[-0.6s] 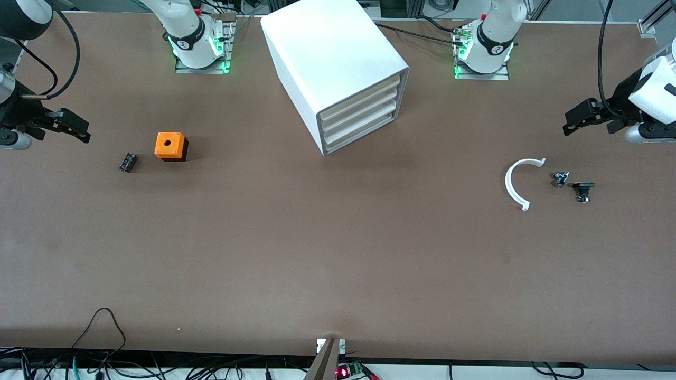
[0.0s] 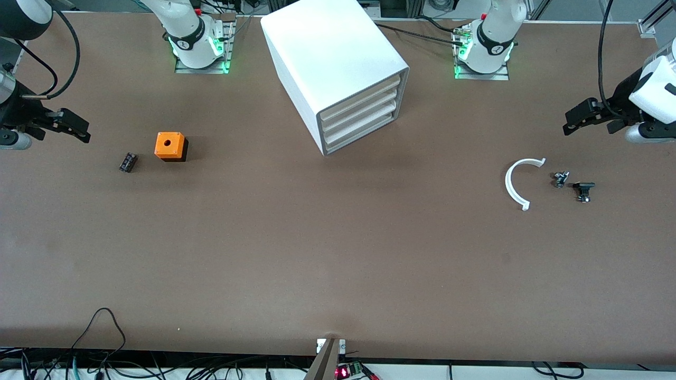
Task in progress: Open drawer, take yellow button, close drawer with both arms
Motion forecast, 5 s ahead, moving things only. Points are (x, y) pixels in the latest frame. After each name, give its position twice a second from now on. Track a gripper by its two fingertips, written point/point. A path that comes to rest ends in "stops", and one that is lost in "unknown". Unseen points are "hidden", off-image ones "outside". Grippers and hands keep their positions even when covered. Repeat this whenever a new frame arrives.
white top drawer: (346, 68) (346, 68) (346, 68) (346, 68) (346, 68) (346, 68) (350, 73) (360, 90) (379, 120) (382, 127) (382, 127)
yellow button with black body: hidden hidden hidden hidden hidden hidden hidden (363, 103) (382, 129) (385, 135) (384, 135)
robot's left gripper: (565, 132)/(606, 131) (565, 131)/(606, 130) (546, 137)/(585, 138) (497, 140)/(525, 142) (417, 115)/(432, 121) (380, 84)/(393, 92) (376, 79)/(385, 85) (380, 88)/(383, 91) (418, 135)/(422, 137) (440, 156)/(455, 165) (514, 167)/(538, 179)
robot's right gripper: (44, 137)/(86, 139) (45, 136)/(86, 139) (45, 136)/(87, 139) (46, 137)/(87, 139) (46, 137)/(88, 139) (62, 139)/(105, 139) (97, 135)/(139, 131) (106, 138)/(148, 132) (136, 154)/(175, 145) (205, 157)/(240, 139) (312, 143)/(333, 114)

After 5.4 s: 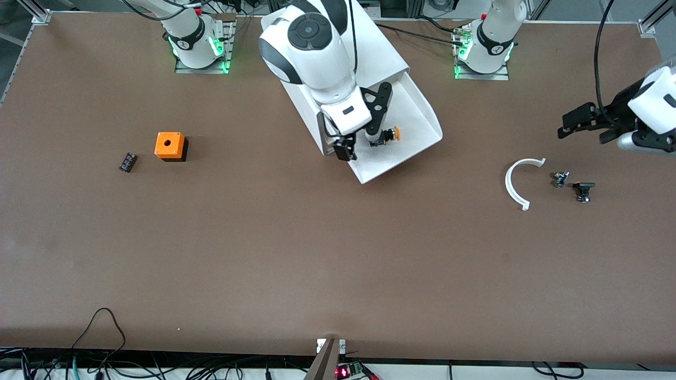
white top drawer: (382, 127) (382, 127) (382, 127) (382, 127) (382, 127) (382, 127) (382, 127) (382, 127) (372, 110) (354, 80) (346, 68)
yellow button with black body: (384, 135) (384, 135) (384, 135) (384, 135) (385, 135) (387, 136) (347, 170) (244, 210) (184, 221) (165, 213) (157, 210)
robot's left gripper: (559, 136)/(597, 141) (549, 138)/(591, 136) (552, 142)/(593, 139) (552, 142)/(593, 139) (552, 141)/(593, 139) (551, 141)/(591, 138) (532, 147)/(570, 146) (482, 174)/(514, 168) (420, 169)/(447, 159) (382, 120)/(410, 115) (373, 104)/(402, 102)
robot's right gripper: (352, 158)/(363, 128) (367, 157)/(370, 127) (376, 146)/(375, 118) (372, 149)/(371, 122) (376, 143)/(374, 126) (379, 143)/(378, 131) (336, 171)/(344, 159) (230, 214)/(245, 206) (164, 207)/(178, 203) (150, 205)/(163, 200) (150, 203)/(162, 198)

